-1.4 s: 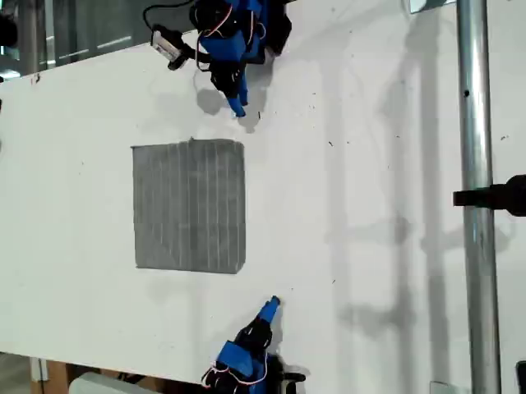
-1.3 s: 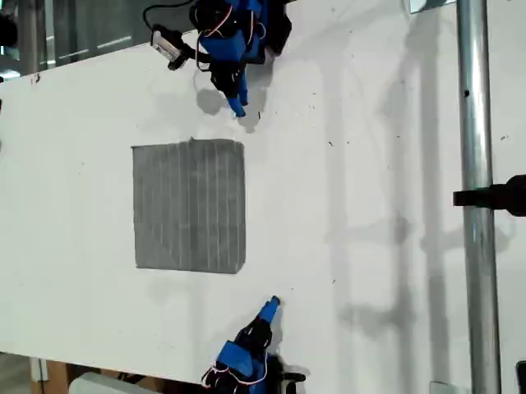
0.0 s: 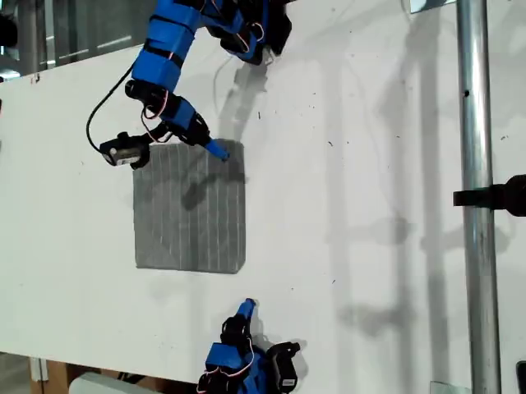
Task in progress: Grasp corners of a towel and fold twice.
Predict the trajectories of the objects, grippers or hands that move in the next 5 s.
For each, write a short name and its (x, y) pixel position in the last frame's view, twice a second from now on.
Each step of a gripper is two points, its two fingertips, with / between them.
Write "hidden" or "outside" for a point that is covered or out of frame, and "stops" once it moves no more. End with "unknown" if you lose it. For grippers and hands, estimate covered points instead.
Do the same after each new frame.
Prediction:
gray striped towel: (189, 206) (189, 206) (189, 205) (189, 205) (189, 205) (190, 204) (192, 204) (192, 200) (198, 201) (223, 203) (201, 203)
robot's left gripper: (252, 298)/(252, 298) (252, 298)/(252, 298) (251, 298)/(252, 298) (248, 298)/(248, 298) (218, 275)/(218, 276) (222, 257)/(208, 272) (231, 253)/(221, 266) (239, 255)/(233, 261) (242, 250)/(242, 250) (258, 256)/(257, 256) (200, 252)/(200, 253)
robot's right gripper: (208, 137)/(195, 118) (219, 138)/(206, 119) (227, 142)/(218, 128) (226, 145)/(226, 145) (229, 149)/(228, 149) (230, 150)/(230, 150) (231, 150)/(231, 150) (223, 146)/(223, 146) (229, 143)/(228, 143) (261, 149)/(261, 149) (196, 149)/(196, 148)

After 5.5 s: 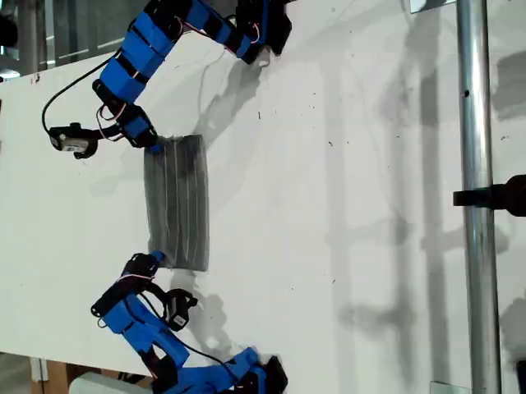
gray striped towel: (178, 203) (187, 203) (196, 205) (201, 208) (201, 208) (205, 188) (210, 168) (212, 155) (205, 168) (202, 176) (202, 176)
robot's left gripper: (165, 253)/(165, 254) (198, 254)/(198, 254) (195, 263)/(189, 271) (189, 281)/(182, 294) (218, 282)/(211, 293) (226, 298)/(222, 300) (231, 298)/(227, 300) (238, 295)/(233, 297) (241, 294)/(236, 296) (243, 294)/(238, 296) (247, 288)/(244, 292)
robot's right gripper: (155, 147)/(155, 147) (198, 147)/(198, 147) (196, 139)/(188, 122) (184, 113)/(182, 87) (182, 128)/(182, 100) (200, 145)/(201, 120) (198, 148)/(198, 146) (206, 98)/(206, 96) (189, 156)/(190, 155) (162, 188)/(165, 176) (186, 134)/(186, 133)

